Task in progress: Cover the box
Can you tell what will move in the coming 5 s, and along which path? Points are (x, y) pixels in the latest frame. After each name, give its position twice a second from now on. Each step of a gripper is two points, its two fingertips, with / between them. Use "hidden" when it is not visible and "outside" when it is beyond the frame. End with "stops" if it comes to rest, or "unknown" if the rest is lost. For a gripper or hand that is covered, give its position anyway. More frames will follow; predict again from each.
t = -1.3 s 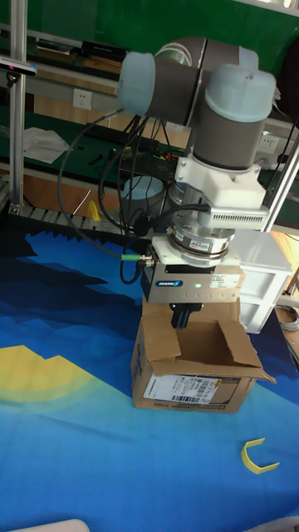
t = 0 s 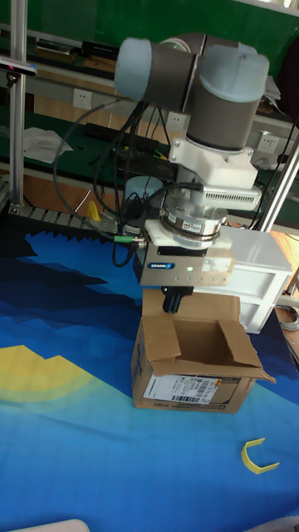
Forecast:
black two-finger gripper: (167, 312)/(174, 312) (170, 307)/(176, 308) (172, 302)/(179, 303) (176, 302)/(182, 303) (184, 316)/(191, 317) (193, 331)/(199, 332) (194, 339)/(200, 340) (190, 343)/(197, 344) (186, 347)/(193, 348) (180, 354)/(187, 355) (175, 361)/(181, 361)

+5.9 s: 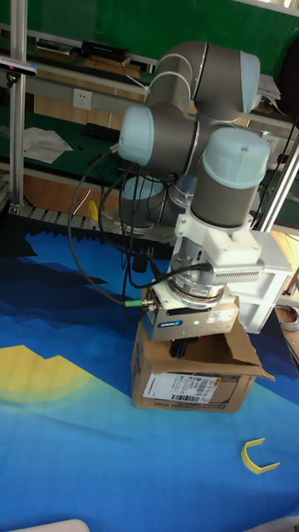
black two-finger gripper: (174, 357)/(180, 357) (187, 357)/(193, 357) (203, 357)/(209, 357) (217, 354)/(223, 354) (230, 347)/(236, 346) (198, 348)/(204, 348) (166, 350)/(172, 350) (160, 355)/(166, 355) (160, 360)/(166, 360) (185, 354)/(191, 353) (206, 349)/(211, 348)

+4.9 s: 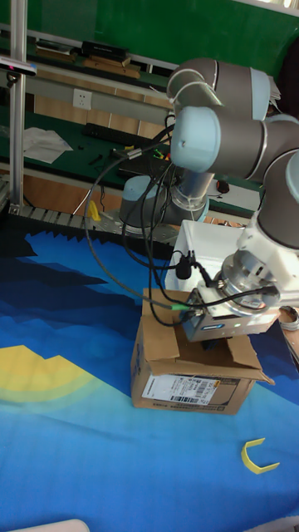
black two-finger gripper: (206, 349)/(211, 348) (239, 359)/(246, 359) (250, 374)/(257, 374) (235, 397)/(242, 397) (220, 421)/(227, 420) (216, 417)/(223, 417) (216, 407)/(223, 407) (215, 400)/(222, 399) (214, 393)/(221, 393) (213, 385)/(220, 385) (213, 379)/(220, 378)

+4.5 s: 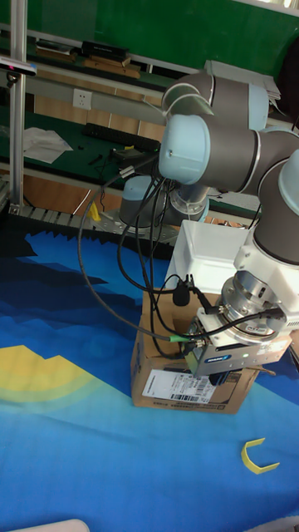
brown cardboard box: (195, 355) (195, 355) (195, 355) (196, 354) (196, 353) (196, 351) (196, 348) (195, 347) (194, 347) stops
black two-finger gripper: (213, 385)/(220, 385) (213, 379)/(220, 378) (213, 372)/(220, 372) (212, 364)/(219, 364) (211, 356)/(218, 356) (211, 351)/(218, 351) (211, 347)/(218, 347) (211, 346)/(217, 346) (209, 347)/(215, 347) (207, 347)/(213, 347) (207, 349)/(213, 349)

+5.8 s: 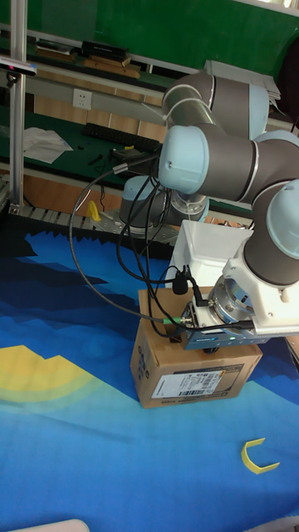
black two-finger gripper: (207, 353)/(214, 353) (208, 354)/(214, 354) (208, 354)/(214, 354) (208, 355)/(214, 355) (208, 355)/(214, 355) (208, 355)/(214, 355) (208, 356)/(214, 356) (208, 356)/(214, 356) (217, 348)/(223, 348) (226, 340)/(232, 340) (238, 352)/(245, 352)

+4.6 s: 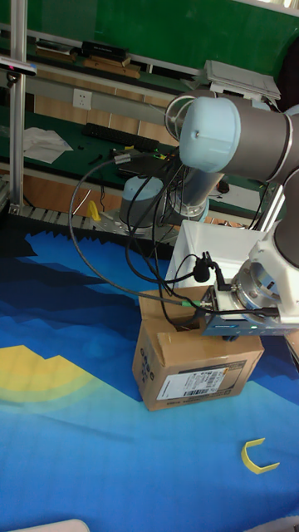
black two-finger gripper: (226, 340)/(232, 340) (241, 355)/(248, 355) (257, 369)/(264, 369) (269, 385)/(276, 386) (277, 403)/(285, 403) (267, 384)/(275, 385) (257, 366)/(265, 366) (238, 352)/(244, 352) (218, 338)/(224, 338) (205, 330)/(211, 330) (198, 327)/(204, 327)

